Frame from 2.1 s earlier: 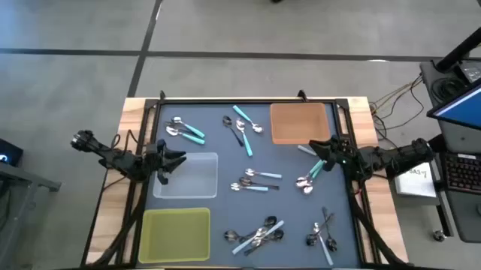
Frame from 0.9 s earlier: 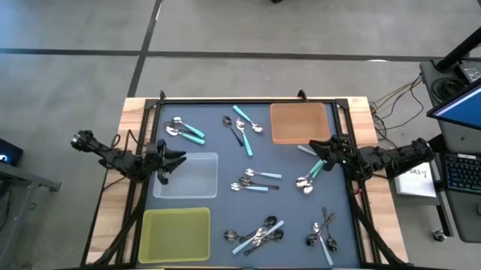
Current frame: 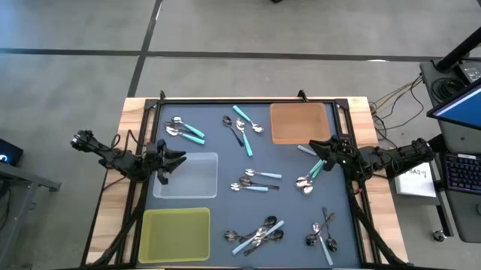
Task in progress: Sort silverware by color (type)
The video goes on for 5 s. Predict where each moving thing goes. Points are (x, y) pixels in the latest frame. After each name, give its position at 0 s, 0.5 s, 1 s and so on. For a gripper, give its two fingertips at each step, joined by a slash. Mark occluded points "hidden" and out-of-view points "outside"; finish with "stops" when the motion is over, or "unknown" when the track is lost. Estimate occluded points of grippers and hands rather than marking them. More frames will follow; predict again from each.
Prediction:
robot's right gripper: (306, 146)/(306, 144) (306, 145)/(307, 143) (301, 154)/(302, 153) (299, 157)/(299, 156) (312, 165)/(314, 161) (312, 180)/(313, 173) (311, 182)/(311, 175) (308, 183)/(308, 177) (300, 184)/(299, 178) (298, 181)/(296, 175) (298, 171)/(296, 166)

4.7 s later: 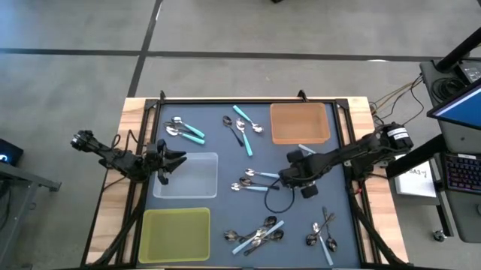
teal-handled spoon: (303, 169) (302, 169) (302, 170) (303, 171) (302, 159) (300, 144) (299, 130) (298, 129) stops
teal-handled spoon: hidden (314, 180) (314, 180) (321, 181) (323, 182) (324, 185) (325, 187) stops
robot's right gripper: (298, 177)/(296, 172) (298, 171)/(296, 166) (299, 175)/(297, 169) (299, 174)/(298, 172) (295, 170)/(295, 169) (293, 127)/(293, 127) (302, 124)/(306, 119) (311, 173)/(314, 168) (315, 186)/(317, 181) (319, 190)/(322, 184) (323, 191)/(325, 186)

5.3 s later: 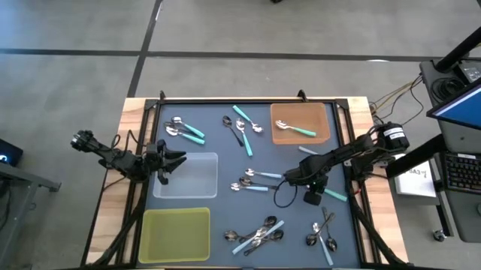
teal-handled spoon: (327, 192) (313, 177) hidden hidden hidden hidden (296, 119) stops
robot's left gripper: (187, 154)/(187, 158) (187, 154)/(187, 158) (187, 154)/(187, 158) (187, 154)/(187, 158) (187, 154)/(187, 158) (186, 153)/(187, 157) (186, 154)/(186, 157) (183, 148)/(183, 151) (191, 154)/(191, 158) (213, 170)/(213, 176) (251, 187)/(250, 192)
robot's right gripper: (323, 189)/(323, 189) (307, 173)/(307, 172) (287, 133)/(288, 132) (292, 109)/(292, 108) (297, 108)/(298, 107) (300, 114)/(303, 111) (302, 121)/(306, 117) (296, 127)/(300, 124) (284, 133)/(289, 130) (284, 142)/(288, 139) (298, 163)/(301, 159)

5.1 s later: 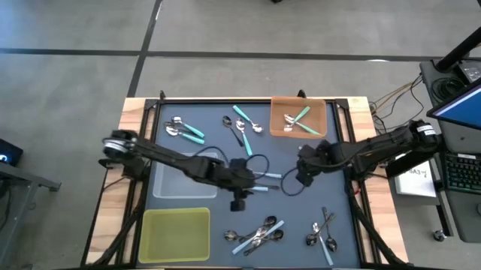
light-blue-handled spoon: (249, 187) (248, 188) (248, 189) (234, 184) (207, 174) hidden hidden hidden (180, 172) stops
black spoon: (259, 184) (259, 184) (259, 184) (259, 184) (259, 184) (259, 184) (259, 184) (256, 182) (244, 171) (235, 165) (226, 162)
robot's left gripper: (254, 187)/(254, 193) (254, 186)/(254, 191) (252, 191)/(252, 192) (248, 184)/(249, 185) (202, 171)/(202, 172) (183, 168)/(185, 170) (185, 167)/(187, 170) (192, 162)/(194, 165) (204, 165)/(205, 168) (219, 165)/(220, 168) (226, 161)/(228, 166)
robot's right gripper: (305, 165)/(309, 161) (310, 171)/(313, 166) (310, 171)/(313, 166) (301, 170)/(304, 166) (282, 178)/(285, 173) (265, 186)/(268, 181) (263, 190)/(264, 185) (265, 188)/(265, 188) (254, 176)/(254, 176) (231, 166)/(231, 166) (227, 164)/(227, 164)

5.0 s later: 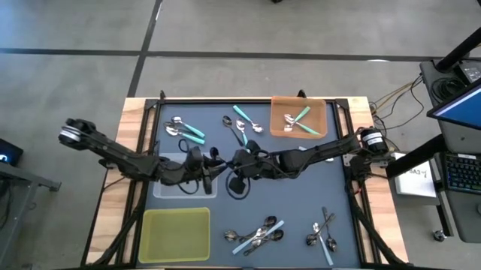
black spoon: (226, 162) (226, 160) (226, 160) (226, 164) (223, 174) (218, 188) hidden (181, 240) (180, 245) stops
robot's left gripper: (226, 161)/(228, 166) (228, 158)/(231, 163) (225, 158)/(228, 162) (226, 157)/(227, 160) (227, 161)/(227, 161) (205, 218)/(205, 218) (176, 225)/(176, 225) (173, 233)/(173, 236) (177, 231)/(177, 239) (179, 219)/(181, 226) (173, 206)/(176, 212)
robot's right gripper: (227, 164)/(227, 164) (227, 162)/(227, 162) (228, 160)/(228, 160) (228, 164)/(228, 164) (234, 172)/(236, 168) (266, 191)/(268, 185) (267, 205)/(268, 200) (264, 212)/(266, 208) (260, 192)/(262, 189) (265, 168)/(268, 163) (267, 175)/(270, 170)

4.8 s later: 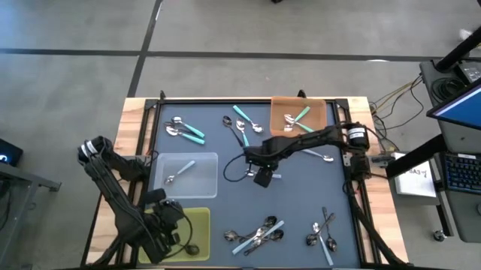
light-blue-handled spoon: (263, 174) (262, 174) (255, 171) (241, 166) (228, 160) (216, 161) (213, 165) (209, 169) (209, 164) (209, 160) (210, 157)
robot's left gripper: (175, 209)/(177, 215) (173, 204)/(175, 210) (172, 203)/(175, 210) (174, 202)/(177, 208) (191, 181)/(195, 186) (191, 171)/(196, 176) (192, 166)/(196, 171) (193, 165)/(197, 169) (194, 163)/(199, 167) (195, 166)/(199, 170) (188, 192)/(190, 198)
robot's right gripper: (266, 174)/(269, 168) (263, 172)/(265, 168) (260, 173)/(262, 168) (263, 174)/(264, 173) (242, 166)/(242, 165) (211, 165)/(211, 165) (207, 167)/(207, 166) (207, 169)/(207, 168) (205, 165)/(205, 164) (205, 162)/(205, 161) (209, 150)/(210, 149)

